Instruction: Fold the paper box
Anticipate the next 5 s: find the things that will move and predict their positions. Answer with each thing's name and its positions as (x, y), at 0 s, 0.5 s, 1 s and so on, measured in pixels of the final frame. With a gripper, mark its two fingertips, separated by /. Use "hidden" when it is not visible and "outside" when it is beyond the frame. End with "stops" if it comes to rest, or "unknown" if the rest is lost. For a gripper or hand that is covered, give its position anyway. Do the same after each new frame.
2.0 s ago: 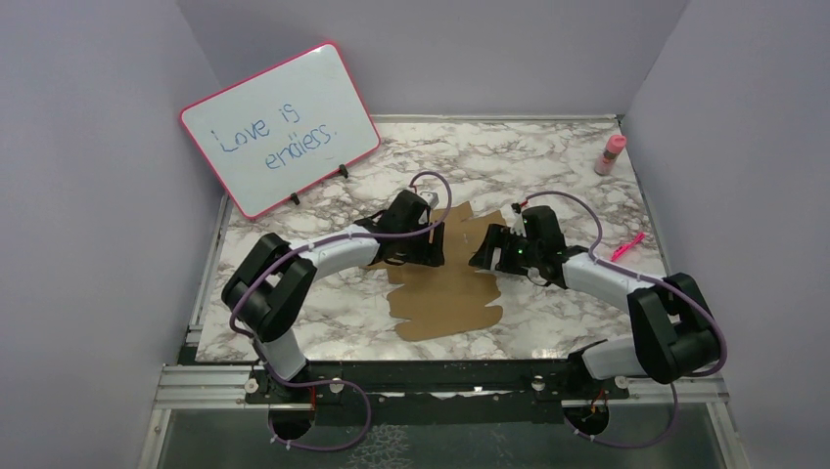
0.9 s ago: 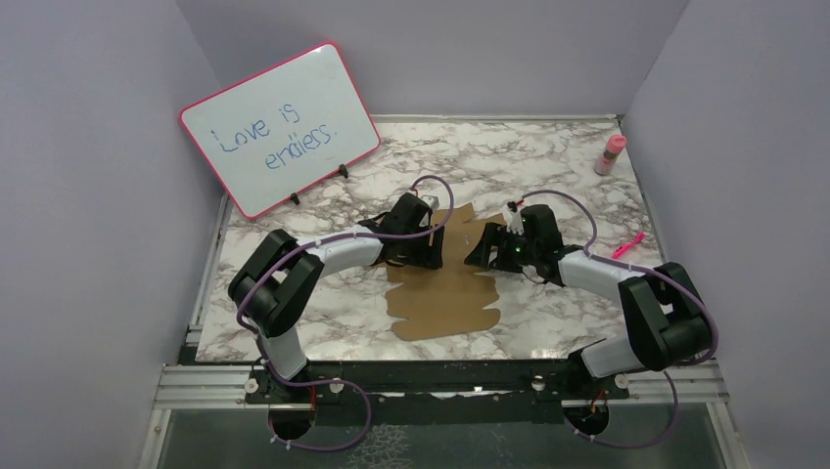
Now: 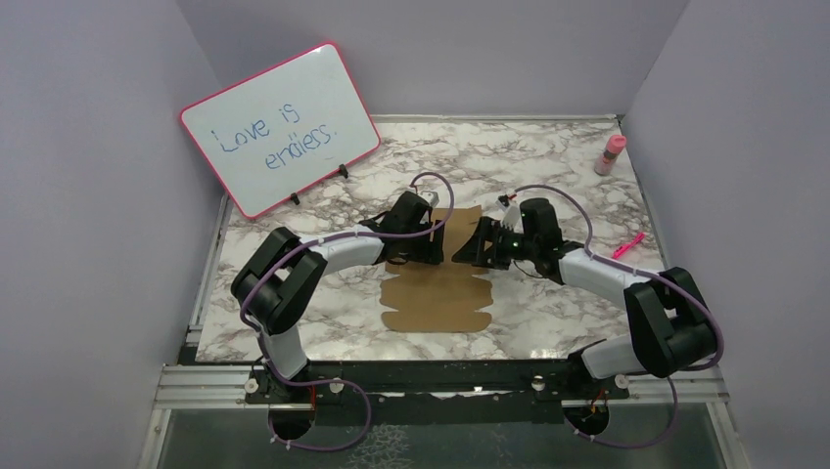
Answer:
robot's left gripper: (420, 255)/(442, 259) (421, 255)/(443, 259) (421, 255)/(443, 259) (421, 255)/(443, 259) (421, 255)/(443, 259) (421, 255)/(443, 259) (421, 255)/(443, 259) (421, 255)/(443, 259) (421, 255)/(443, 259) (390, 229)/(414, 229) (370, 197)/(390, 194)
robot's right gripper: (454, 258)/(471, 262) (459, 254)/(481, 259) (467, 261)/(492, 267) (461, 260)/(483, 264) (452, 254)/(472, 257) (466, 254)/(491, 258) (463, 260)/(486, 263) (454, 258)/(474, 260) (450, 259)/(470, 262) (449, 222)/(473, 219) (436, 208)/(459, 201)

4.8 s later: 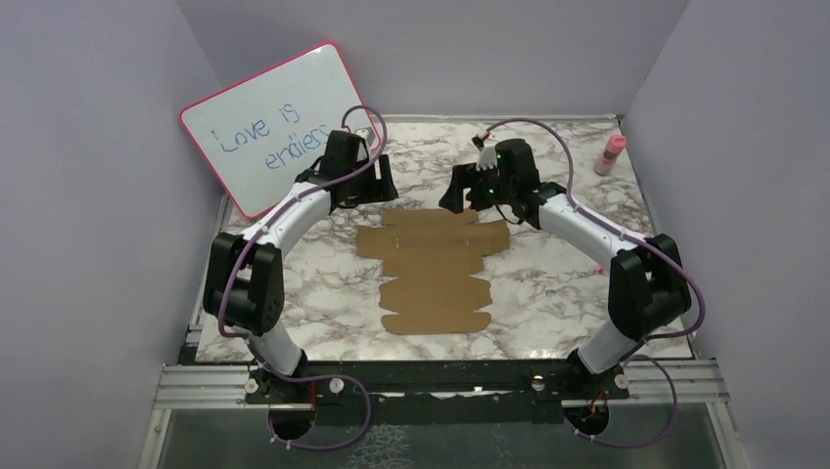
robot's left gripper: (372, 198)/(396, 195) (378, 205)/(392, 202) (377, 214)/(387, 211) (385, 215)/(388, 213) (389, 213)/(390, 212) (393, 213)/(395, 213) (397, 211)/(397, 211) (399, 207)/(399, 207) stops
robot's right gripper: (441, 203)/(465, 198) (430, 212)/(451, 204) (424, 208)/(441, 195) (421, 206)/(436, 191) (423, 206)/(436, 188) (427, 213)/(438, 195) (429, 208)/(438, 189) (435, 216)/(442, 202) (435, 221)/(437, 213) (436, 224)/(437, 220) (437, 220)/(437, 220)

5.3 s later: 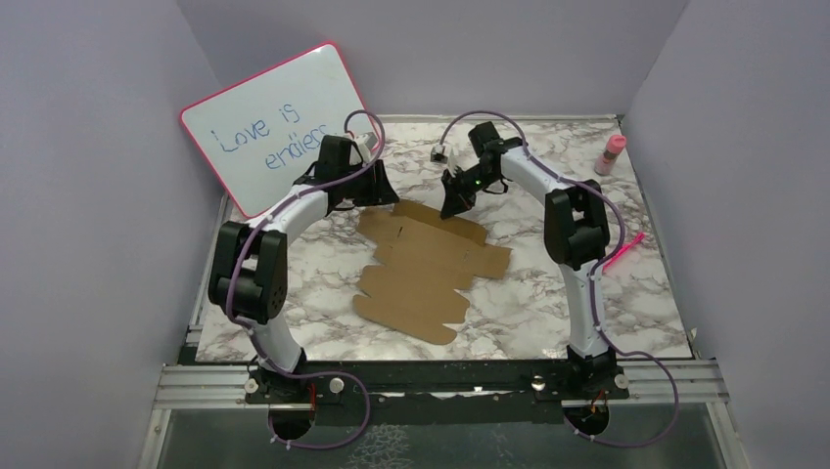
brown cardboard box blank: (425, 268) (433, 262) (436, 259) (436, 242) (437, 245) (433, 250) (431, 263) (438, 246) (439, 243) (438, 245) (436, 250)
robot's left gripper: (387, 200)/(398, 199) (398, 236)/(412, 236) (406, 251)/(416, 251) (403, 263)/(411, 262) (410, 257)/(415, 256) (411, 255)/(416, 255) (394, 255)/(401, 253) (362, 222)/(372, 217) (355, 207)/(369, 202) (355, 202)/(371, 203) (363, 208)/(372, 209)
robot's right gripper: (442, 217)/(442, 216) (445, 210)/(446, 209) (448, 210)/(449, 209) (444, 196)/(444, 194) (447, 203)/(447, 202) (444, 214)/(444, 213) (445, 218)/(445, 217) (444, 202)/(444, 202) (443, 203)/(444, 202) (439, 209)/(439, 208) (437, 213)/(437, 212)

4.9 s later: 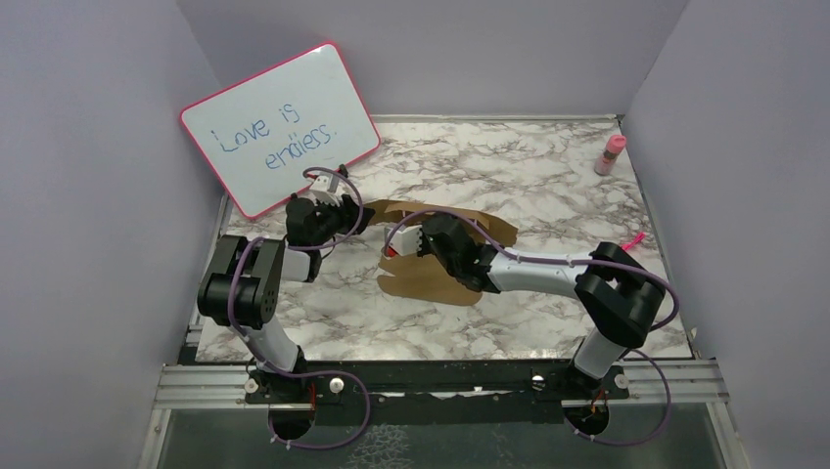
robot's left gripper: (361, 206)/(372, 208) (369, 211)/(370, 211) (373, 226)/(373, 226) (378, 222)/(378, 222) (376, 205)/(376, 205) (395, 229)/(395, 229) (400, 236)/(402, 237) (399, 238)/(406, 240) (368, 216)/(383, 219) (373, 228)/(389, 230) (387, 232)/(403, 235)

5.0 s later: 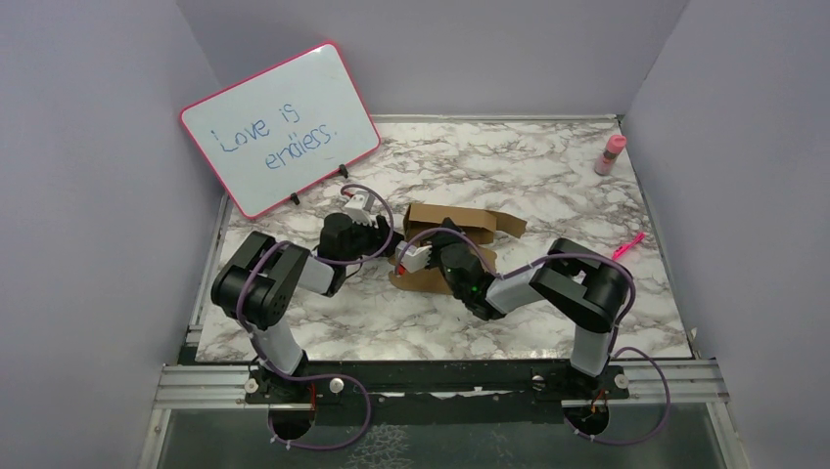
robot's left gripper: (387, 232)/(403, 235) (394, 228)/(410, 233) (400, 224)/(415, 230) (404, 218)/(417, 223) (410, 213)/(422, 217) (413, 214)/(424, 218) (413, 214)/(425, 218) (410, 214)/(423, 217) (407, 233)/(419, 234) (406, 238)/(417, 240) (391, 226)/(403, 227)
robot's right gripper: (444, 221)/(444, 218) (443, 225)/(444, 222) (443, 228)/(444, 224) (439, 228)/(440, 225) (437, 230)/(438, 227) (435, 231)/(440, 218) (453, 183)/(474, 162) (485, 183)/(505, 170) (484, 195)/(498, 187) (480, 198)/(483, 195) (467, 198)/(468, 197)

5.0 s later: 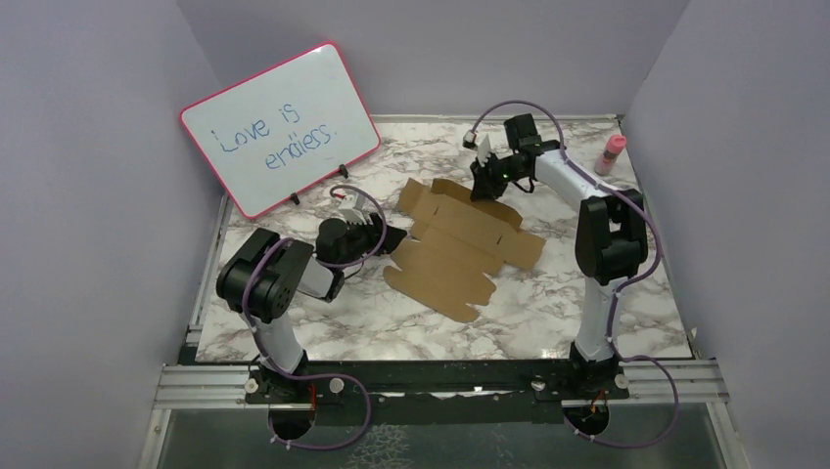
brown cardboard box blank: (459, 247) (445, 258) (444, 259) (444, 259) (444, 260) (444, 260) (450, 255) (452, 242) (446, 227) (444, 240) (444, 259)
robot's left gripper: (393, 229)/(405, 230) (364, 203)/(377, 203) (367, 213)/(379, 211) (405, 257)/(417, 259) (414, 280)/(427, 285) (411, 280)/(424, 285) (408, 269)/(423, 273) (376, 213)/(393, 213) (346, 182)/(365, 178) (347, 194)/(364, 191) (361, 213)/(373, 212)
robot's right gripper: (470, 199)/(471, 198) (455, 197)/(455, 195) (451, 198)/(456, 182) (450, 203)/(454, 190) (447, 214)/(449, 206) (449, 216)/(449, 214) (454, 208)/(454, 208) (450, 191)/(450, 191) (443, 177)/(443, 177) (440, 198)/(440, 197) (441, 214)/(441, 214)

